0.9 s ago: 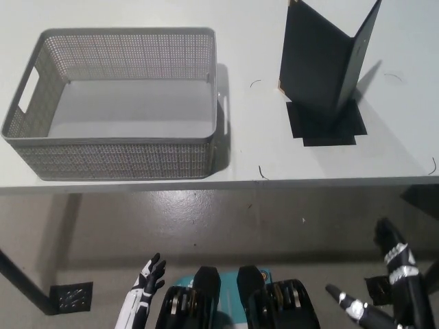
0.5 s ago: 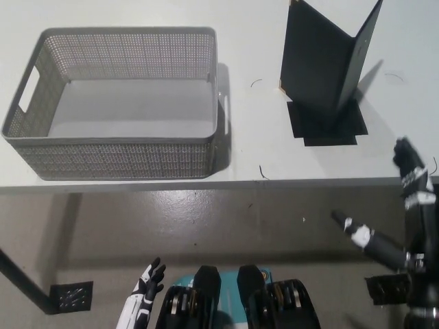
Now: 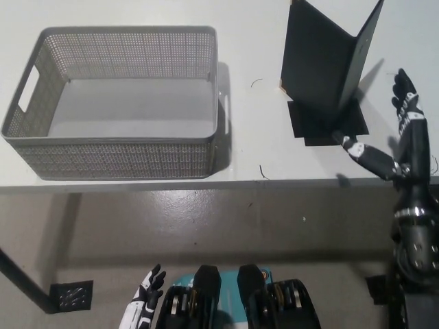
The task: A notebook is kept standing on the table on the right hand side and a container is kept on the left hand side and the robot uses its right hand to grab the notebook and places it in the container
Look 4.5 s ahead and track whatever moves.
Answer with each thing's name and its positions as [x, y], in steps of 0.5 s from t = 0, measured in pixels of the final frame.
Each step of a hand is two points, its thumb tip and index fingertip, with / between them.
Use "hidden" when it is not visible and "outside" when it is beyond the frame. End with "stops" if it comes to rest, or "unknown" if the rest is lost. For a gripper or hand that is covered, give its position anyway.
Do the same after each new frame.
black notebook: [329, 58] [329, 58] [324, 57] [306, 46] [313, 38] [244, 5] [186, 71] [156, 83] [165, 112] [165, 112]
left robot hand: [151, 273]/[159, 265] [150, 280]/[159, 272] [152, 288]/[161, 280] [155, 293]/[163, 285] [155, 302]/[163, 295] [161, 313]/[169, 304] [167, 313]/[174, 306] [174, 313]/[181, 307] [180, 312]/[187, 306] [180, 306]/[187, 300]
right robot hand: [335, 134]/[401, 70] [318, 110]/[373, 60] [309, 70]/[357, 37] [328, 15]/[360, 7] [350, 2]/[377, 1] outside [212, 16]/[235, 15] [176, 14]/[204, 1] outside outside

